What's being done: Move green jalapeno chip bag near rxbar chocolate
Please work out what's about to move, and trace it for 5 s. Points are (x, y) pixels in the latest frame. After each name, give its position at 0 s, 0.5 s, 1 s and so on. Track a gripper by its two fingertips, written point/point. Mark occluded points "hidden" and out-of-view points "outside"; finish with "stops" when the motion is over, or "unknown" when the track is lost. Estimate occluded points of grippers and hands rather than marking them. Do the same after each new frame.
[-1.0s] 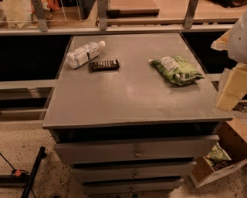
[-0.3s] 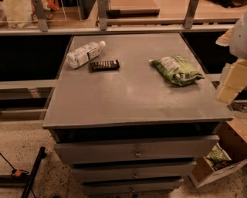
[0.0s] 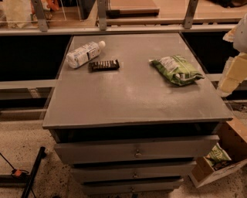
green jalapeno chip bag: (177, 70) (177, 70) (177, 70) (177, 70) (175, 70) (173, 69) (170, 67) (166, 63) (161, 56) (153, 56) (148, 58)
robot gripper with beige fingers: (222, 93)/(223, 38) (217, 86)/(225, 39) (206, 82)/(217, 44) (194, 86)/(205, 55) (189, 86)/(196, 66) (189, 81)/(192, 71) (189, 72)/(192, 65) (187, 63)/(189, 57) (183, 53)/(184, 46) (174, 51)/(176, 45) (167, 53)/(169, 46)

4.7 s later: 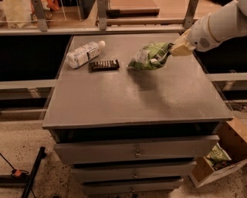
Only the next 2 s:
green jalapeno chip bag: (151, 56) (147, 58) (145, 59) (143, 63) (142, 72)
robot gripper with beige fingers: (171, 51)/(173, 45) (166, 53)/(168, 47) (164, 55)/(166, 48) (162, 59)/(167, 45) (160, 72)/(173, 33)

